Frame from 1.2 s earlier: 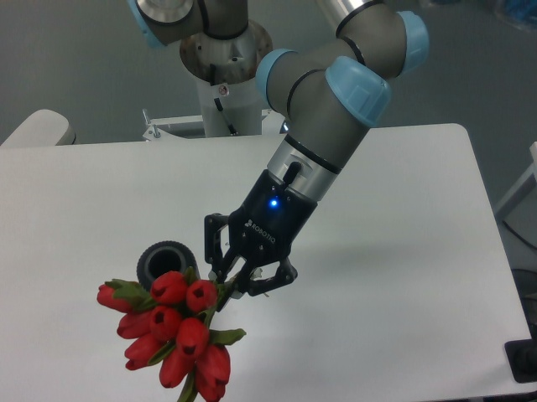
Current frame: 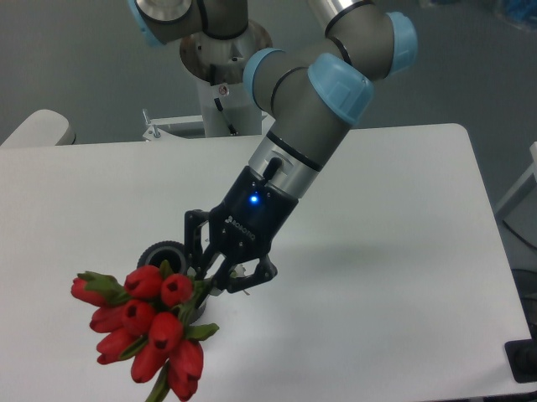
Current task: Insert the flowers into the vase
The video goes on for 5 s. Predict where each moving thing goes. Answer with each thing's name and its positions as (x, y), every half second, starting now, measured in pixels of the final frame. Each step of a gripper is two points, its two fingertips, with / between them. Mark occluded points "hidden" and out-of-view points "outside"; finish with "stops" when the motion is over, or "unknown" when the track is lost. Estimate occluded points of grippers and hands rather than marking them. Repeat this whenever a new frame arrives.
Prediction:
red tulip bouquet: (149, 323) (111, 303) (93, 271) (93, 241) (83, 232) (85, 235) (98, 244) (113, 253) (122, 257) (128, 261) (135, 265)
gripper: (195, 302)/(192, 300) (167, 297)/(164, 295) (131, 277)/(128, 273) (134, 251)/(132, 248) (119, 248)/(117, 245) (123, 252)/(121, 249) (129, 258)/(127, 255) (146, 265)/(144, 263) (149, 267)/(147, 263) (165, 281)/(147, 248) (187, 284)/(159, 239)

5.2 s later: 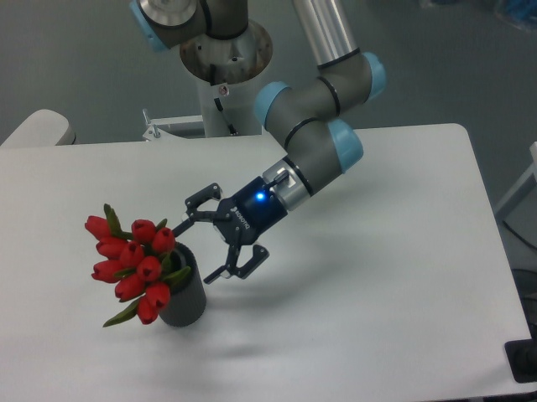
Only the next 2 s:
gripper: (207, 281)/(177, 237) (267, 264)/(228, 227) (354, 263)/(305, 234) (430, 257)/(374, 235) (464, 249)/(411, 221)

